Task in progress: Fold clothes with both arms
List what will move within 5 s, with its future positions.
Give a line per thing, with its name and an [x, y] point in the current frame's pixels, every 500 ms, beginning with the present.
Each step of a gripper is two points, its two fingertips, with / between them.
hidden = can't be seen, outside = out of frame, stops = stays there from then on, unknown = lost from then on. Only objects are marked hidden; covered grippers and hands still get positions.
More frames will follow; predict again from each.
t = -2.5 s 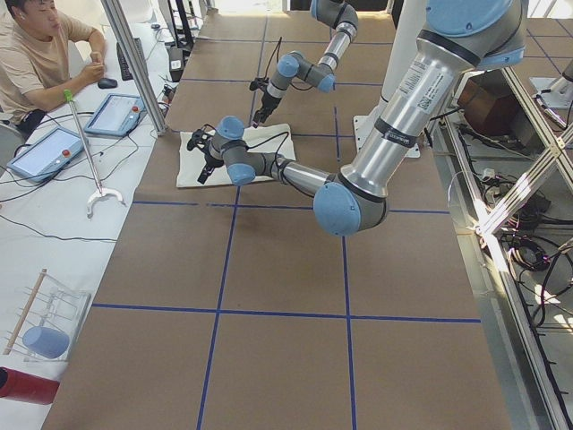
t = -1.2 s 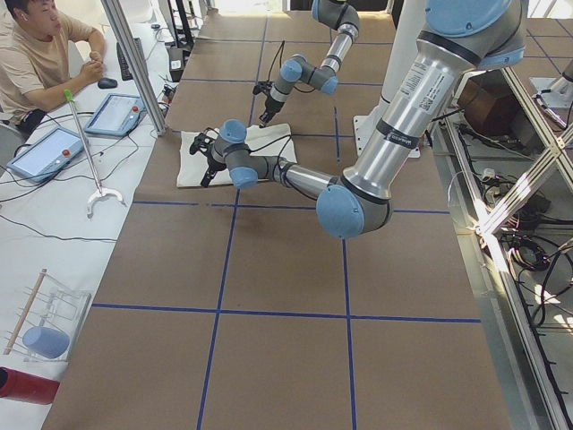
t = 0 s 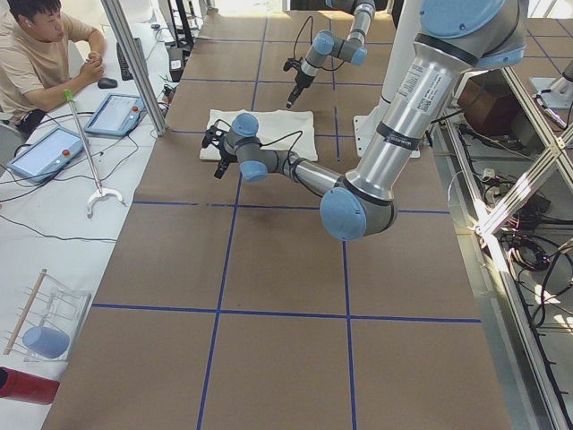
robot's left gripper: [215, 177]/[225, 159] [263, 151]/[267, 132] [303, 152]/[301, 135] [310, 159]/[306, 146] [312, 163]/[308, 150] [315, 163]/[312, 150] [315, 159]/[314, 153] [315, 153]/[315, 153] stops
robot's right gripper: [288, 108]/[290, 106] [295, 94]/[300, 89] [296, 89]/[301, 86] [296, 89]/[301, 86] [296, 89]/[301, 86] [296, 90]/[301, 86] [296, 90]/[301, 86] [296, 93]/[303, 89] [300, 106]/[310, 100] [298, 114]/[309, 107] [295, 114]/[305, 107]

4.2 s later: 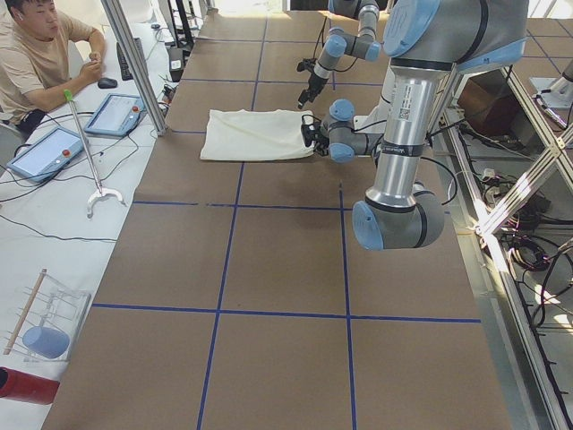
cream folded garment: [259, 136] [259, 136] [259, 136] [259, 136] [260, 136] [262, 135] [273, 133] [295, 127] [290, 130] [284, 133] [280, 135]
robot's left gripper: [315, 150]/[315, 150] [315, 150]/[315, 149] [315, 150]/[315, 149] [316, 150]/[316, 150] [316, 150]/[316, 150] [317, 148]/[316, 147] [326, 127]/[326, 126] [346, 110]/[345, 110] [324, 107]/[324, 107] [291, 113]/[291, 113] [274, 127]/[274, 127]
robot's right gripper: [300, 110]/[310, 104] [298, 114]/[308, 107] [294, 116]/[303, 108] [293, 118]/[301, 111] [294, 118]/[298, 114] [296, 115]/[296, 115] [308, 104]/[308, 103] [326, 89]/[327, 89] [309, 89]/[309, 88] [289, 98]/[289, 97] [279, 109]/[279, 108]

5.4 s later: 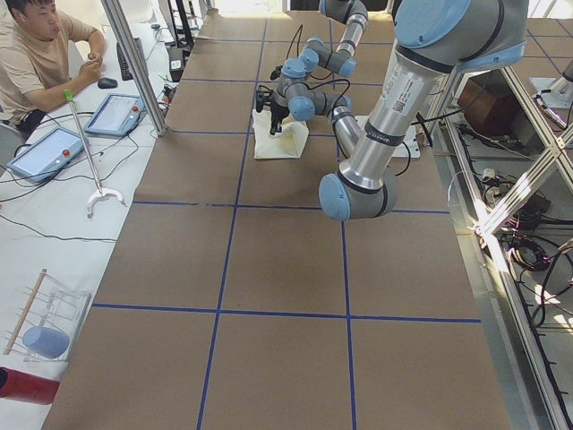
robot's left gripper: [272, 134]/[272, 134] [270, 136]/[271, 128] [270, 134]/[274, 118] [271, 133]/[275, 116] [271, 132]/[276, 116] [272, 132]/[276, 116] [273, 133]/[277, 116] [275, 137]/[281, 119] [275, 143]/[282, 125] [287, 140]/[295, 123] [294, 141]/[302, 124]
robot's right gripper: [278, 110]/[278, 110] [274, 110]/[280, 103] [279, 106]/[286, 97] [291, 119]/[297, 109] [285, 121]/[291, 109] [262, 114]/[269, 102] [239, 105]/[247, 96] [243, 94]/[250, 88] [244, 90]/[251, 84] stops

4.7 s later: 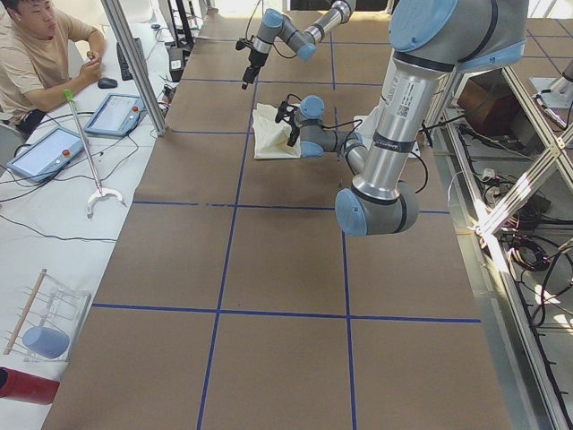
robot's left gripper: [289, 141]/[297, 123] [302, 142]/[310, 124] [313, 144]/[321, 126] [315, 140]/[322, 121] [304, 142]/[307, 125] [304, 132]/[305, 114] [301, 129]/[301, 111] [300, 124]/[300, 106] [305, 135]/[304, 117] [309, 144]/[308, 127] [309, 137]/[308, 120]

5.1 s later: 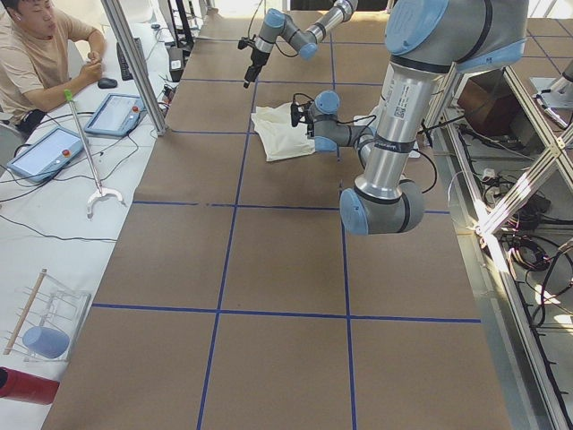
robot's left gripper: [308, 134]/[307, 116] [300, 137]/[301, 118] [296, 134]/[300, 116] [279, 150]/[289, 134] [255, 186]/[271, 171] [251, 249]/[265, 227] [278, 294]/[288, 265] [287, 308]/[293, 276] [283, 304]/[290, 274] stops
robot's right gripper: [246, 88]/[252, 82] [252, 86]/[257, 79] [266, 73]/[267, 62] [276, 42]/[273, 33] [293, 16]/[290, 9] [305, 2]/outside outside outside stops

